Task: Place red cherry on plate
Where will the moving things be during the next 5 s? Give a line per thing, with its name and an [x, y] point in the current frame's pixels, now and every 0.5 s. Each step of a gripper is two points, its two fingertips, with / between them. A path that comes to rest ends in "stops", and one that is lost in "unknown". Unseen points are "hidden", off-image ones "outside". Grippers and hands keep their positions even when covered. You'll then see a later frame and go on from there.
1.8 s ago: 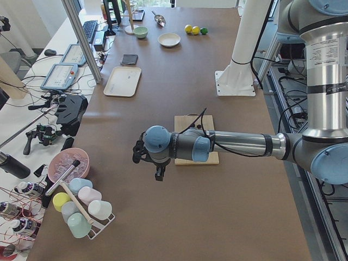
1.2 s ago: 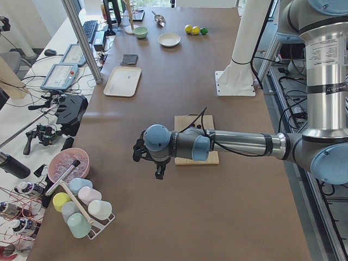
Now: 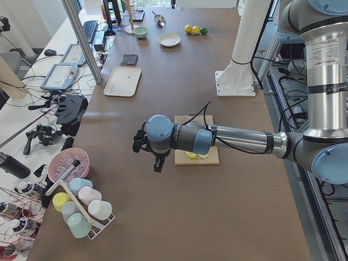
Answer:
cream round plate: [169, 40] [169, 40] [169, 40] [169, 40] [169, 40] [169, 41] [169, 49] [169, 57] [172, 68] [178, 79] [181, 83]
left gripper: [156, 171]/[160, 172] [155, 172]/[159, 172] [155, 171]/[159, 172] [154, 170]/[159, 171] [155, 171]/[159, 172] [155, 171]/[159, 172] [154, 166]/[158, 167] [152, 161]/[157, 162] [161, 150]/[165, 151] [177, 135]/[181, 136] [187, 130]/[191, 130]
right gripper: [172, 9]/[174, 9] [171, 13]/[173, 13] [169, 19]/[171, 19] [167, 26]/[169, 26] [167, 31]/[169, 31] [168, 36]/[169, 36] [168, 44]/[169, 43] [168, 51]/[169, 50] [173, 60]/[174, 59] [179, 70]/[180, 69] [179, 70]/[181, 69]

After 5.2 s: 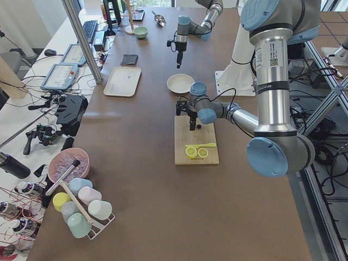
dark red cherry: [199, 127] [198, 126] [197, 125] [191, 107] [185, 87] [185, 83] [185, 82] hidden hidden hidden hidden
dark red cherry: hidden hidden [191, 124] [186, 104] [181, 84] [181, 80] [182, 78] hidden hidden hidden hidden
left gripper: [191, 130]/[194, 130] [192, 128]/[195, 129] [193, 124]/[196, 125] [188, 106]/[191, 107] [183, 85]/[186, 87] [183, 80]/[186, 82] [181, 82]/[184, 83] [168, 96]/[172, 98] [156, 110]/[160, 113] [147, 127]/[151, 130] [148, 151]/[153, 154]
right gripper: [178, 68]/[179, 67] [177, 67]/[179, 66] [176, 65]/[177, 64] [171, 47]/[174, 46] [168, 33]/[171, 31] [169, 27]/[172, 26] [170, 22]/[172, 21] [169, 17]/[171, 16] [168, 12]/[170, 12] [167, 8]/[169, 8] outside

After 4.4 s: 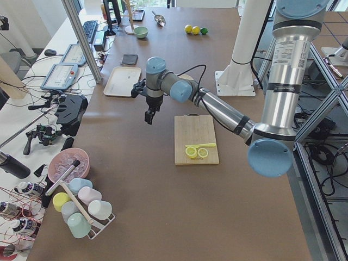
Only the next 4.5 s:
left gripper: [146, 121]/[151, 125] [148, 146]/[152, 149] [149, 171]/[154, 174] [151, 189]/[155, 192] [150, 188]/[155, 190] [150, 186]/[155, 189] [152, 187]/[157, 189] [154, 188]/[159, 190] stops

